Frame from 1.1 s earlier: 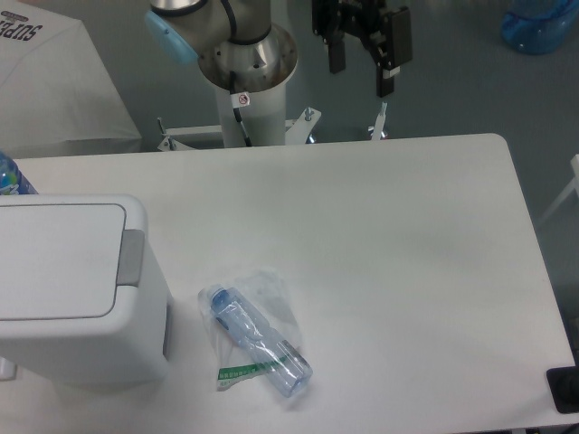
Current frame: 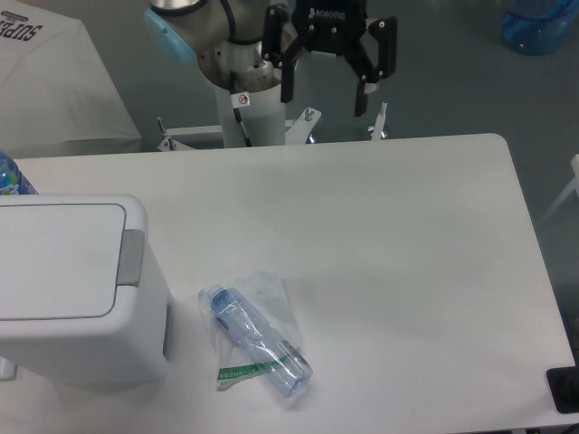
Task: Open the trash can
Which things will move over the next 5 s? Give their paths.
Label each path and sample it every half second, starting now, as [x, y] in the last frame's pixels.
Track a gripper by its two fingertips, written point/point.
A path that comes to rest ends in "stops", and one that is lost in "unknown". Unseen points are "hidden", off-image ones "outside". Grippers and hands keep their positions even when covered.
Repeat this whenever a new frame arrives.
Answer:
white trash can lid: [57, 261] [57, 261] [57, 261] [57, 261] [57, 261] [57, 261] [57, 261] [57, 261] [57, 261] [52, 256] [48, 250]
gripper: [357, 113]/[288, 101] [305, 143]/[234, 127] [252, 203]/[179, 181] [231, 250]/[159, 234] [228, 260]/[158, 244] [211, 269]/[141, 252] [210, 275]/[141, 258] stops

